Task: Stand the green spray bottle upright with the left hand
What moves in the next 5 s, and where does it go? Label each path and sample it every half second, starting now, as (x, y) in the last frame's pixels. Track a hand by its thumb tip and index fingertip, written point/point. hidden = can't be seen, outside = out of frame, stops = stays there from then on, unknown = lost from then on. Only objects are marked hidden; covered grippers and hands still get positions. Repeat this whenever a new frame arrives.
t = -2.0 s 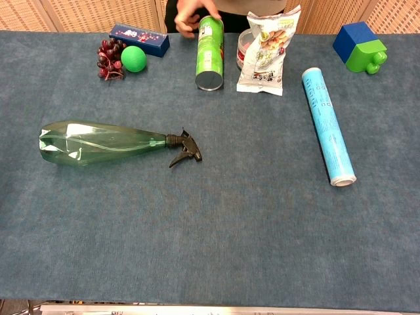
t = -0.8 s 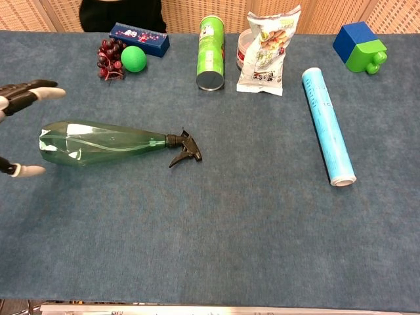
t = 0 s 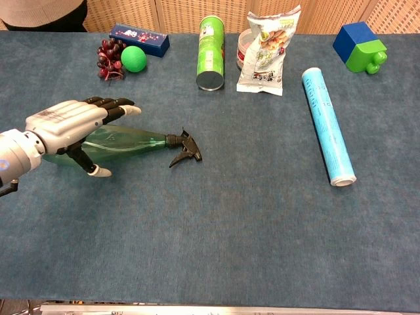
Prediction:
green spray bottle: (108, 144) (108, 144) (108, 144) (96, 150) (83, 151) (84, 154) (86, 154) (88, 151) (99, 130) (100, 93) (71, 83)
left robot hand: (110, 174)/(140, 111) (115, 169)/(143, 114) (103, 169)/(130, 120) (87, 169)/(108, 129) (72, 168)/(95, 128) (76, 171)/(103, 130) (79, 172)/(103, 134) (82, 170)/(102, 132) (100, 154)/(112, 112) (105, 120)/(109, 77) (80, 108)/(77, 66)

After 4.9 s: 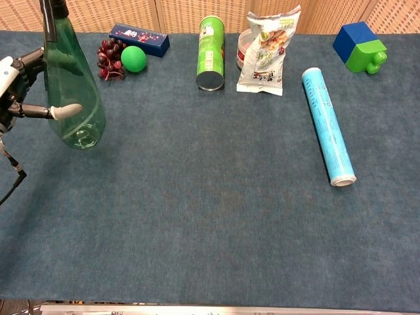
green spray bottle: (73, 82) (62, 87) (49, 89) (43, 96) (36, 99) (32, 102) (29, 104) (27, 108) stops
left robot hand: (81, 107)/(80, 66) (73, 112)/(66, 70) (62, 112)/(51, 71) (58, 117)/(45, 78) (53, 119)/(36, 80) (50, 120)/(31, 81) (50, 121)/(25, 77) (43, 115)/(15, 65) (32, 112)/(3, 61) (22, 115)/(0, 64) (7, 116)/(0, 67)

